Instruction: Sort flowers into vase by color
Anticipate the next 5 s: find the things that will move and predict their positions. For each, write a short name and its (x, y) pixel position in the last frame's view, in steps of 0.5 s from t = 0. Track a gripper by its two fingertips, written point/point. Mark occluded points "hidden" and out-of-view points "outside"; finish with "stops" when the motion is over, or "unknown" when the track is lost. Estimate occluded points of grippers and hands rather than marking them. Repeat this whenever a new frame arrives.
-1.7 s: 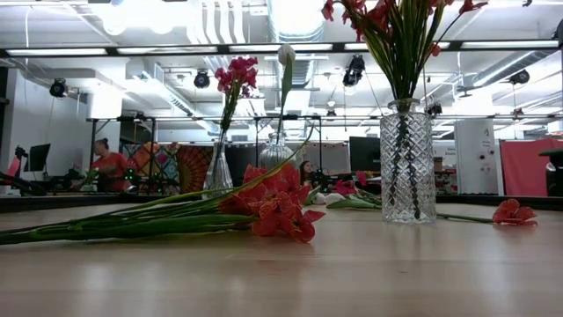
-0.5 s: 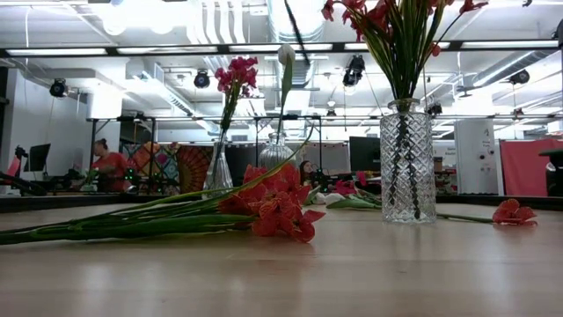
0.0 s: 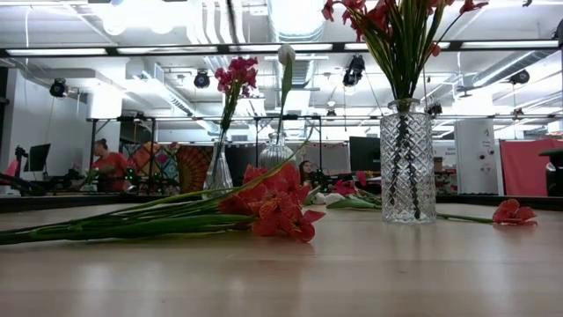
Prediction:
pink flower bunch: (230, 4) (222, 19) (213, 34) (220, 55) (222, 61) (223, 64) (223, 66) (223, 69) (223, 72) (223, 75) (223, 77)
robot's left gripper: outside (218, 22)/(218, 22) (220, 53)/(220, 53) (226, 67)/(226, 67) (228, 68)/(228, 68) (228, 68)/(228, 68) (228, 70)/(228, 70) (228, 77)/(228, 77) (227, 81)/(227, 81) stops

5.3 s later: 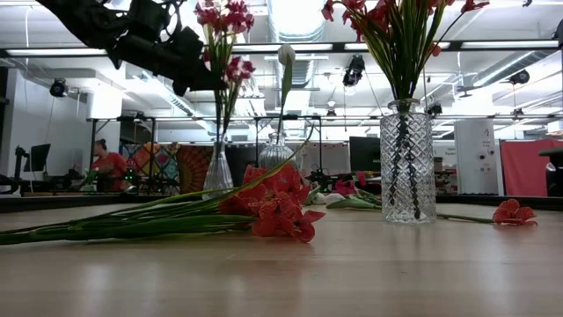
pink flower bunch: (223, 78) (224, 82) (224, 84) (224, 85) (224, 86) (223, 88) (224, 91) (225, 93) stops
robot's left gripper: (226, 87)/(226, 87) (227, 89)/(227, 89) (228, 93)/(228, 93) (228, 96)/(228, 96) (227, 97)/(227, 97) (227, 99)/(227, 99) (229, 104)/(229, 104) (230, 105)/(230, 105) (229, 109)/(229, 109) stops

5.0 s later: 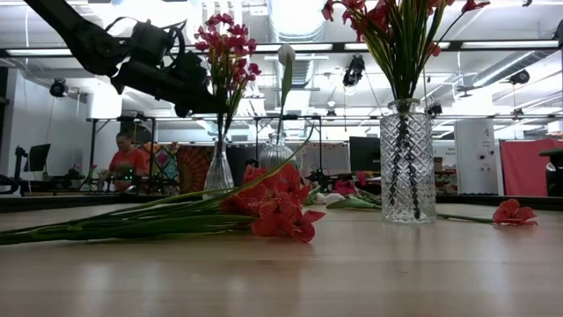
pink flower bunch: (223, 97) (223, 98) (221, 100) (220, 104) (222, 109) (221, 109) (219, 110) (216, 110) (215, 110) stops
robot's left gripper: (228, 110)/(228, 110) (227, 113)/(227, 113) (226, 116)/(226, 116) (225, 118)/(225, 118) (227, 127)/(227, 127) (227, 127)/(227, 127) (226, 126)/(228, 124) (224, 125)/(227, 122) (221, 124)/(225, 120) stops

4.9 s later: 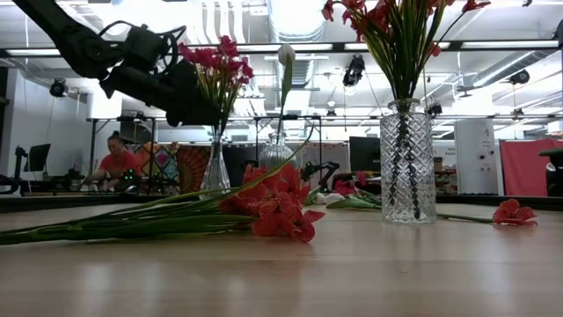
robot's left gripper: (218, 122)/(223, 117) (217, 125)/(223, 118) (207, 125)/(213, 116) (189, 127)/(195, 116) (181, 114)/(187, 103) (184, 103)/(187, 92) (183, 99)/(186, 86) (183, 99)/(186, 88) stops
robot's right gripper: outside outside outside outside outside outside outside (419, 35)/(424, 37) (473, 97)/(480, 97) (513, 130)/(521, 130) (489, 96)/(496, 98)

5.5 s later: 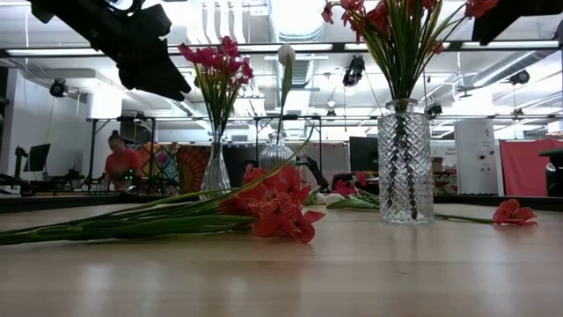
long-stemmed red flower: (463, 213) (463, 213) (463, 213) (463, 213) (463, 213) (463, 213) (463, 213) (464, 214) (471, 216) (489, 218) (508, 219)
robot's right gripper: (473, 53)/(478, 56) (555, 56)/(557, 59) outside (501, 203)/(501, 203) (481, 201)/(481, 201) (467, 223)/(468, 223) (456, 232)/(459, 229) (464, 243)/(466, 241) (483, 243)/(483, 243) (491, 243)/(491, 243) (546, 246)/(546, 246)

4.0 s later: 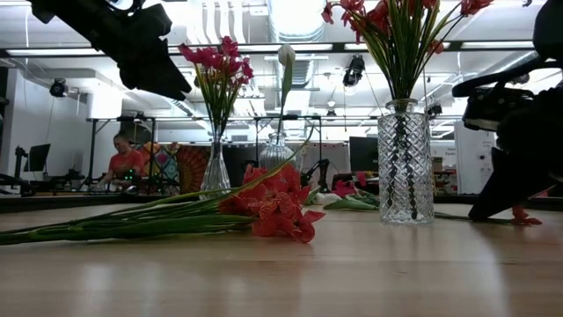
long-stemmed red flower: (471, 216) (489, 218) (508, 219) (515, 220) stops
white tulip: (363, 203) (367, 206) (371, 208) (374, 209) (377, 209) stops
robot's right gripper: (483, 243)/(483, 243) (491, 243)/(491, 243) (546, 246)/(546, 246) outside outside (510, 195)/(505, 192) (462, 204)/(461, 201) (453, 205)/(453, 203) (456, 211)/(456, 209) (456, 215)/(455, 212) (448, 216)/(447, 214)

